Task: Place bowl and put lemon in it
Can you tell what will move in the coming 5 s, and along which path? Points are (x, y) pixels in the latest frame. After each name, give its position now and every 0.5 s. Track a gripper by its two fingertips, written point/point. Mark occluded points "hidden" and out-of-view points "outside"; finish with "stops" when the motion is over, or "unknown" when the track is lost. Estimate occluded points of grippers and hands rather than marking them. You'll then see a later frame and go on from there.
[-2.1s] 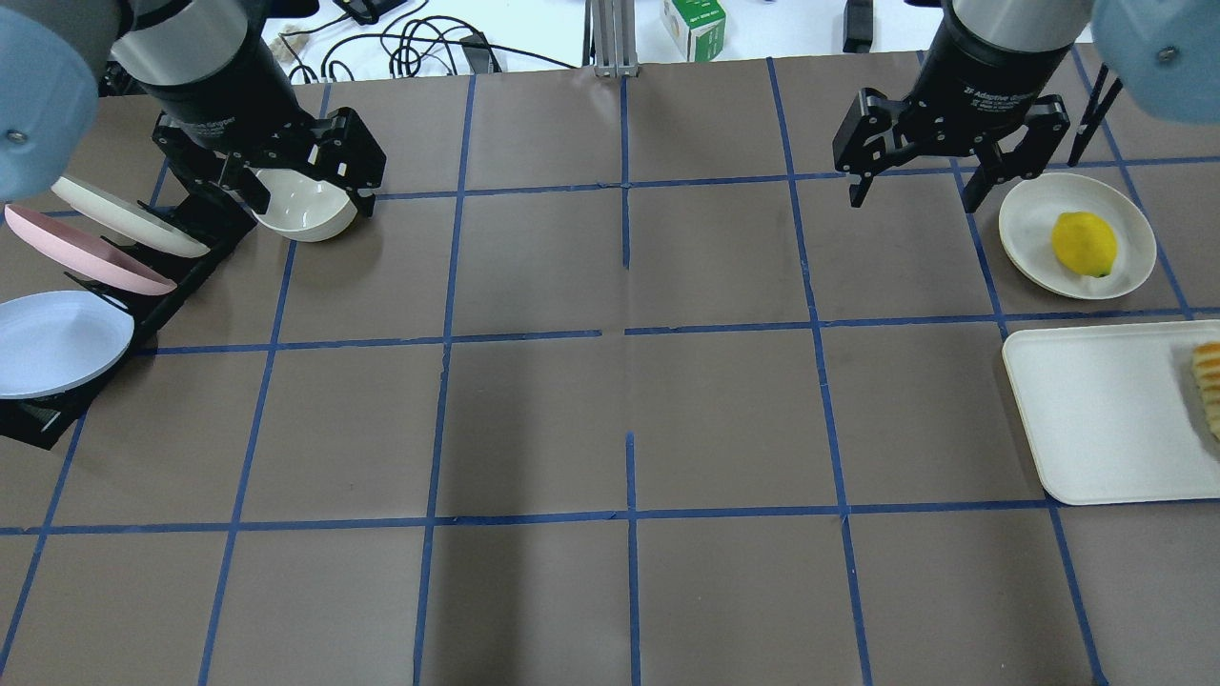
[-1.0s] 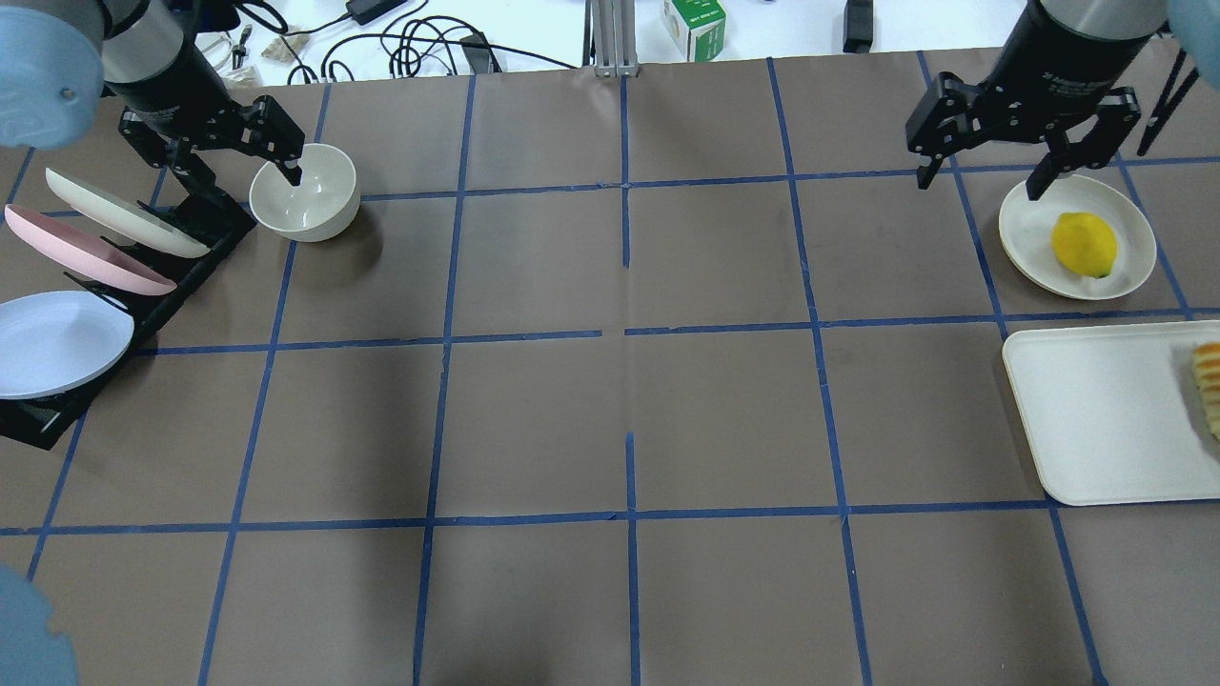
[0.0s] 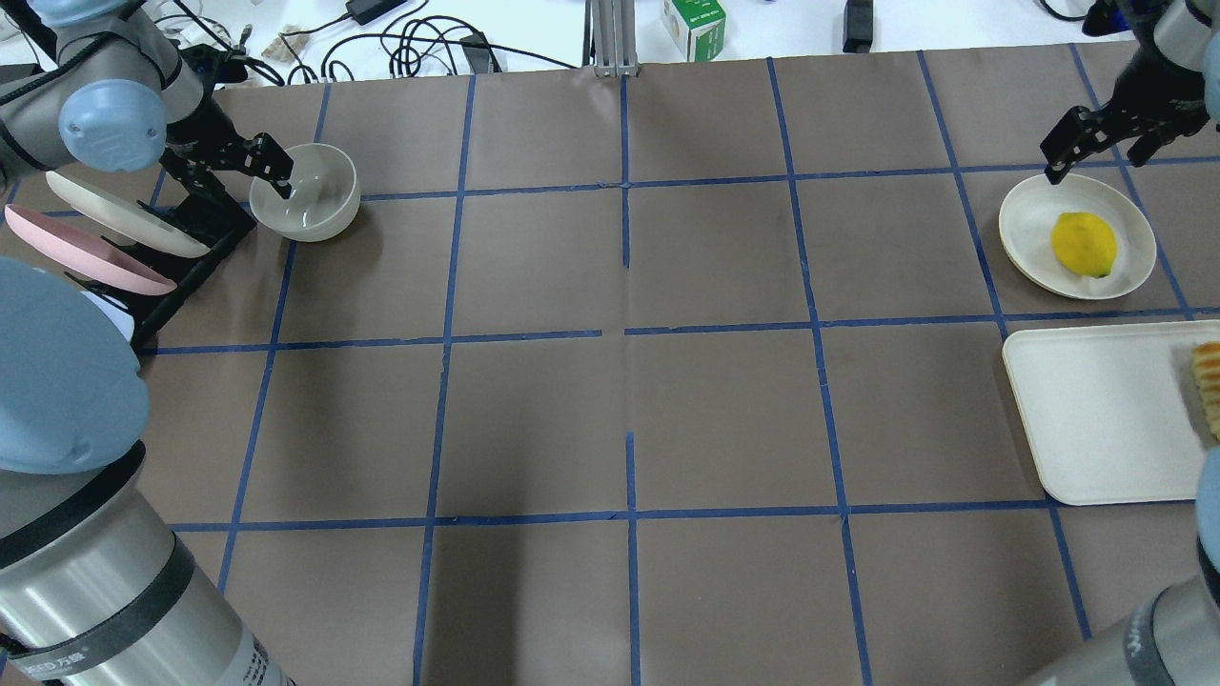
white bowl: (305, 192) (305, 192) (305, 192) (308, 192) (315, 197) (316, 201) (325, 199) (428, 212) (585, 246) (624, 284) (619, 302)
yellow lemon: (1085, 244) (1085, 244) (1085, 244) (1085, 245) (1100, 235) (1107, 209) (1079, 180) (1035, 166) (993, 158) (926, 164) (857, 177)
robot's left gripper: (225, 194)/(286, 193) (239, 204)/(297, 205) (249, 214)/(303, 213) (265, 219)/(297, 218) (282, 217)/(283, 217) (275, 207)/(275, 207) (275, 203)/(275, 203) (371, 206)/(371, 206) (545, 252)/(545, 252) (570, 305)/(570, 305) (562, 304)/(576, 303)
robot's right gripper: (1057, 178)/(1134, 162) (1076, 212)/(1145, 197) (1060, 240)/(1125, 228) (1054, 252)/(1114, 241) (1071, 247)/(1114, 239) (1088, 211)/(1137, 207) (1046, 183)/(1101, 181) (999, 169)/(1057, 169) (958, 163)/(1017, 165) (884, 168)/(942, 169) (819, 183)/(876, 184)

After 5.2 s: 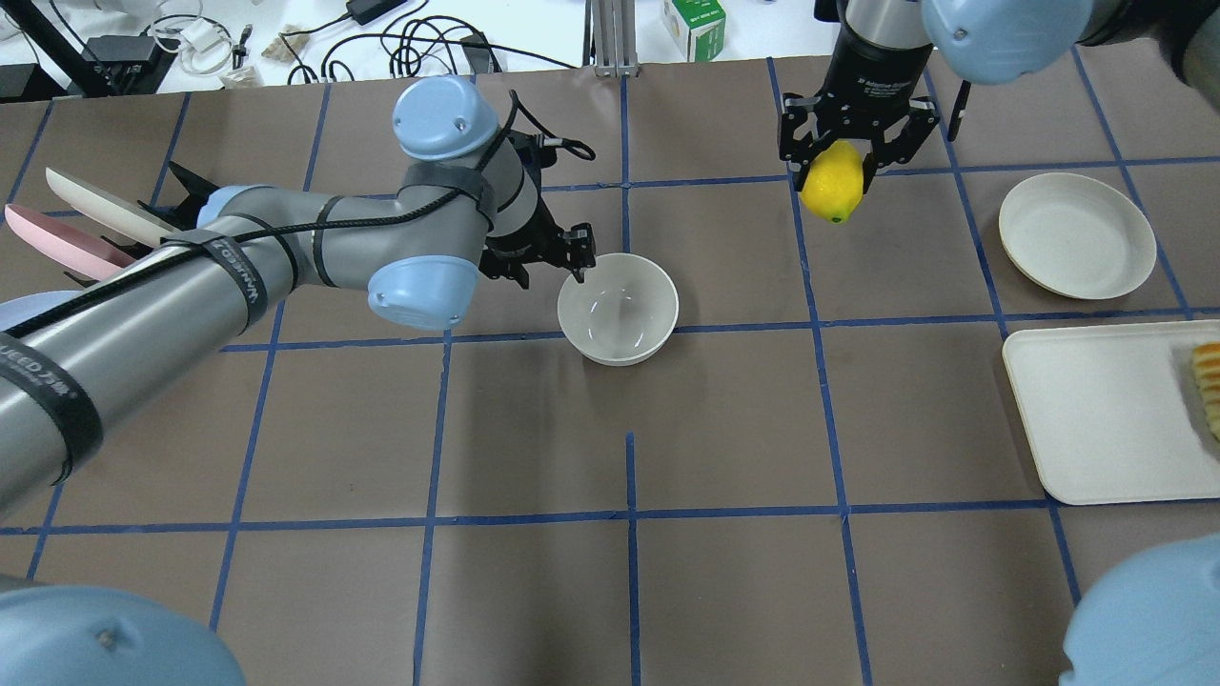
yellow lemon: (833, 181) (752, 202) (675, 236) (635, 270) (624, 295) (625, 315) stops
robot's left gripper: (536, 283)/(573, 278) (403, 214)/(481, 209) (300, 206)/(390, 205) (270, 215)/(365, 216) (260, 209)/(357, 209) (259, 212)/(357, 213) (254, 207)/(354, 208) (260, 211)/(359, 212) (278, 225)/(373, 226) stops
robot's right gripper: (800, 188)/(856, 190) (723, 204)/(777, 207) (643, 238)/(693, 243) (611, 272)/(657, 278) (599, 293)/(645, 299) (603, 315)/(648, 320) (601, 324)/(646, 330) (592, 316)/(655, 325) (620, 272)/(693, 282) (767, 212)/(851, 229) (872, 196)/(971, 211)

